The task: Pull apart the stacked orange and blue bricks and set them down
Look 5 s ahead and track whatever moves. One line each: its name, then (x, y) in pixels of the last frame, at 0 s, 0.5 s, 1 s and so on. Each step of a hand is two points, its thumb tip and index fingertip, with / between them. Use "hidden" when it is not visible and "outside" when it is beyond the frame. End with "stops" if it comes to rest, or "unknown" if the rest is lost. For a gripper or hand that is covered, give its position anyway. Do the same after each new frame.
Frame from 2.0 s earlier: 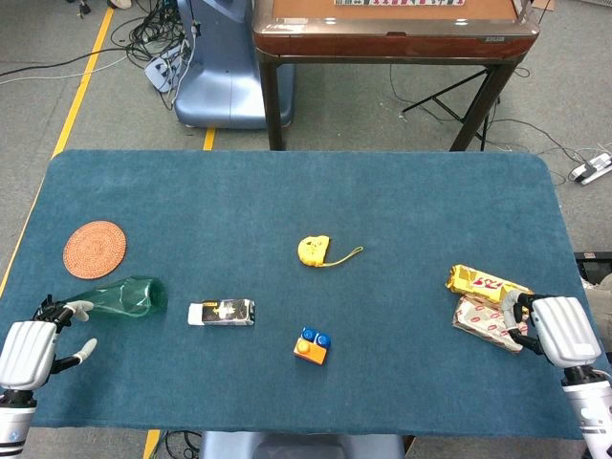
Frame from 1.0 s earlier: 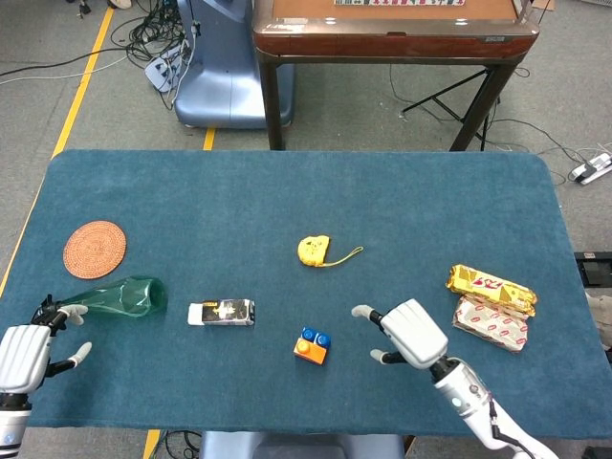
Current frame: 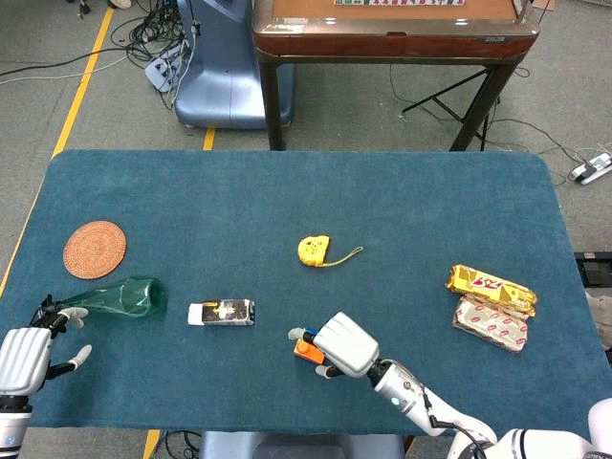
orange brick: (310, 351) (310, 351) (311, 350) (321, 347) (329, 341) (329, 341) (327, 343) (327, 343) (326, 341) (329, 326) (336, 294)
blue brick: (313, 345) (313, 345) (314, 344) (319, 342) (324, 339) (324, 339) (323, 339) (323, 339) (322, 338) (321, 324) (326, 288)
left robot hand: (90, 347)/(86, 313) (92, 349)/(89, 313) (93, 350)/(91, 315) (97, 351)/(94, 316) (98, 352)/(96, 317) (98, 351)/(97, 316) (99, 352)/(97, 317) (100, 353)/(98, 318) (101, 353)/(100, 316) (109, 340)/(107, 298) (145, 314)/(145, 266)
right robot hand: (318, 369)/(290, 336) (310, 363)/(276, 326) (312, 363)/(279, 324) (327, 357)/(296, 317) (341, 342)/(315, 301) (339, 353)/(310, 316) (336, 356)/(315, 327) (333, 354)/(320, 334) (331, 350)/(320, 333) (332, 337)/(322, 317) (339, 305)/(330, 283)

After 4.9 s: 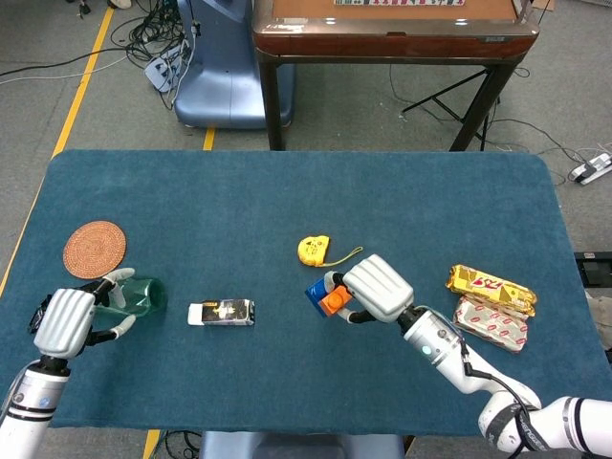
orange brick: (336, 300) (337, 268) (326, 257) (302, 255) (288, 251) (275, 247) (266, 245) (261, 248) stops
blue brick: (326, 296) (325, 260) (314, 251) (290, 249) (274, 245) (263, 240) (254, 241) (251, 245) stops
left robot hand: (134, 317)/(133, 272) (188, 302)/(192, 245) (230, 286)/(228, 218) (248, 274)/(231, 207) (251, 276)/(232, 208) (256, 270)/(230, 204) (256, 272)/(234, 207) (261, 273)/(239, 209) (259, 269)/(239, 210) (252, 269)/(242, 228) (254, 270)/(242, 234)
right robot hand: (338, 311)/(330, 290) (340, 280)/(331, 256) (328, 270)/(320, 246) (303, 268)/(297, 243) (288, 261)/(286, 238) (274, 258)/(274, 234) (265, 255)/(267, 232) (258, 258)/(260, 235) stops

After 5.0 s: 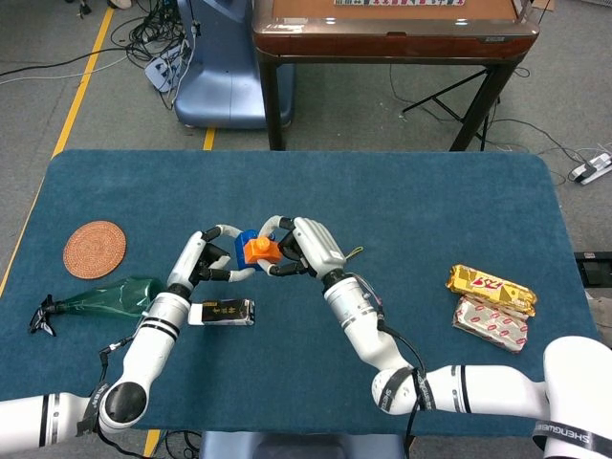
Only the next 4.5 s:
orange brick: (262, 251) (263, 248) (265, 248) (277, 248) (322, 257) (342, 272) (314, 282) (293, 284) stops
blue brick: (252, 250) (250, 248) (247, 247) (247, 254) (266, 275) (283, 282) (272, 286) (261, 288) stops
left robot hand: (254, 270)/(242, 234) (254, 266)/(241, 232) (251, 265)/(238, 230) (247, 271)/(236, 236) (263, 292)/(257, 256) (279, 299)/(275, 257) (274, 297)/(269, 246) (220, 293)/(214, 237) (118, 300)/(113, 245) (71, 328)/(63, 273)
right robot hand: (259, 260)/(262, 238) (263, 259)/(265, 237) (266, 258)/(268, 236) (277, 259)/(279, 236) (322, 268)/(321, 246) (345, 276)/(339, 241) (358, 279)/(350, 239) (399, 281)/(392, 247) (475, 289)/(470, 256) (525, 300)/(523, 264)

